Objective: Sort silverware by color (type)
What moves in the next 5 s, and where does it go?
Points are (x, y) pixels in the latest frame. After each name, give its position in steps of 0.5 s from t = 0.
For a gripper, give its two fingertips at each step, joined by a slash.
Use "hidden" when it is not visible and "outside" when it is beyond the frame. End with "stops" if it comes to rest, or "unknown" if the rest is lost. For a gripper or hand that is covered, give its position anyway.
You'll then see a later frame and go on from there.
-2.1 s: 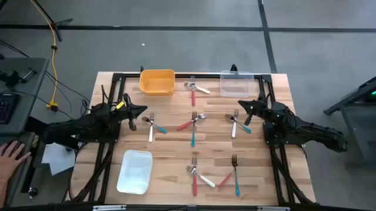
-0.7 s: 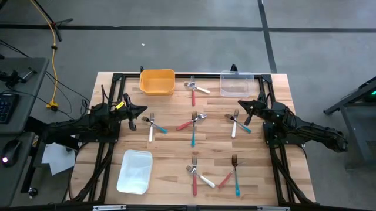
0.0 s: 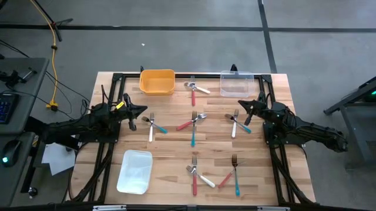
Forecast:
teal-handled fork: (238, 124) (238, 124) (238, 124) (238, 124) (238, 124) (237, 122) (226, 117) (209, 113) (204, 113) stops
robot's left gripper: (147, 107)/(147, 107) (147, 107)/(147, 107) (147, 107)/(147, 107) (147, 106)/(147, 106) (147, 106)/(147, 106) (147, 106)/(147, 106) (147, 106)/(147, 106) (150, 108)/(150, 108) (159, 109)/(159, 110) (182, 108)/(182, 113) (200, 109)/(200, 116)
robot's right gripper: (238, 101)/(238, 101) (241, 96)/(241, 96) (235, 101)/(235, 101) (235, 118)/(237, 116) (239, 126)/(241, 124) (239, 126)/(240, 125) (227, 116)/(227, 116) (204, 113)/(204, 113) (198, 112)/(198, 112) stops

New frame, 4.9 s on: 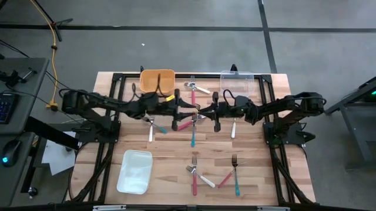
teal-handled fork: (203, 113) (203, 114) (195, 109) (174, 92) (157, 78) (156, 84) (159, 86) stops
robot's left gripper: (197, 108)/(196, 114) (203, 110)/(202, 115) (202, 113)/(202, 113) (176, 87)/(176, 87) (161, 74)/(161, 75) (161, 82)/(161, 82) (161, 81)/(161, 82) (163, 76)/(163, 76) (172, 97)/(172, 97) (178, 122)/(179, 125) (186, 121)/(187, 127)
robot's right gripper: (198, 113)/(198, 112) (197, 115)/(197, 115) (197, 116)/(197, 114) (197, 112)/(198, 109) (198, 109)/(198, 109) (198, 109)/(198, 109) (198, 110)/(198, 110) (199, 109)/(199, 109) (201, 115)/(202, 111) (202, 124)/(202, 120) (202, 123)/(203, 119)

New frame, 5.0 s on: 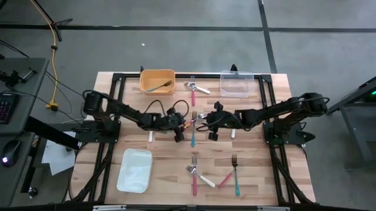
pink-handled fork: (192, 122) (192, 122) (190, 119) (186, 114) (189, 114) (191, 115) (191, 115) (197, 110) (217, 105) (222, 104) (222, 104)
robot's left gripper: (186, 121)/(188, 126) (188, 121)/(189, 124) (187, 120)/(187, 122) (182, 115)/(183, 116) (187, 117)/(187, 118) stops
robot's right gripper: (202, 123)/(203, 119) (202, 123)/(203, 119) (202, 123)/(203, 119) (205, 122)/(206, 118) (195, 119)/(196, 113) (190, 117)/(192, 110) (191, 115)/(191, 115) (200, 100)/(200, 100) (215, 89)/(215, 89) (218, 102)/(221, 99) (220, 102)/(223, 99)

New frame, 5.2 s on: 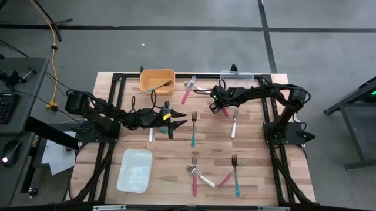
pink-handled fork: (222, 104) (225, 102) (228, 98) (233, 88) (235, 85) (234, 86) stops
robot's left gripper: (187, 116)/(188, 121) (187, 116)/(188, 121) (187, 116)/(188, 121) (187, 116)/(188, 121) (187, 116)/(187, 121) (187, 116)/(188, 121) (186, 116)/(187, 121) (186, 122)/(186, 127) (171, 128)/(171, 131) (159, 119)/(159, 124) (158, 120)/(157, 125)
robot's right gripper: (218, 103)/(222, 100) (218, 105)/(219, 104) (228, 94)/(229, 93) (237, 84)/(238, 83) (234, 84)/(234, 83) (233, 84)/(234, 81) (227, 78)/(228, 77) (218, 92)/(218, 92) (216, 105)/(216, 105) stops

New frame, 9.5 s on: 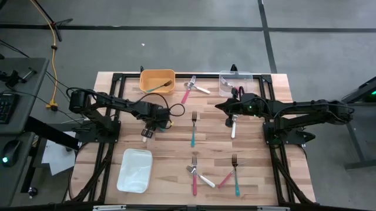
teal-handled fork: (153, 124) hidden hidden (146, 145) (142, 152) (137, 162) (135, 167) (136, 168) stops
robot's left gripper: (156, 122)/(155, 125) (155, 125)/(155, 125) (160, 121)/(160, 122) (154, 139)/(154, 139) (143, 160)/(143, 161) (139, 162)/(139, 162) (138, 163)/(139, 163) (139, 164)/(140, 165) (140, 164)/(142, 167) (169, 138)/(169, 138) (165, 103)/(165, 103)

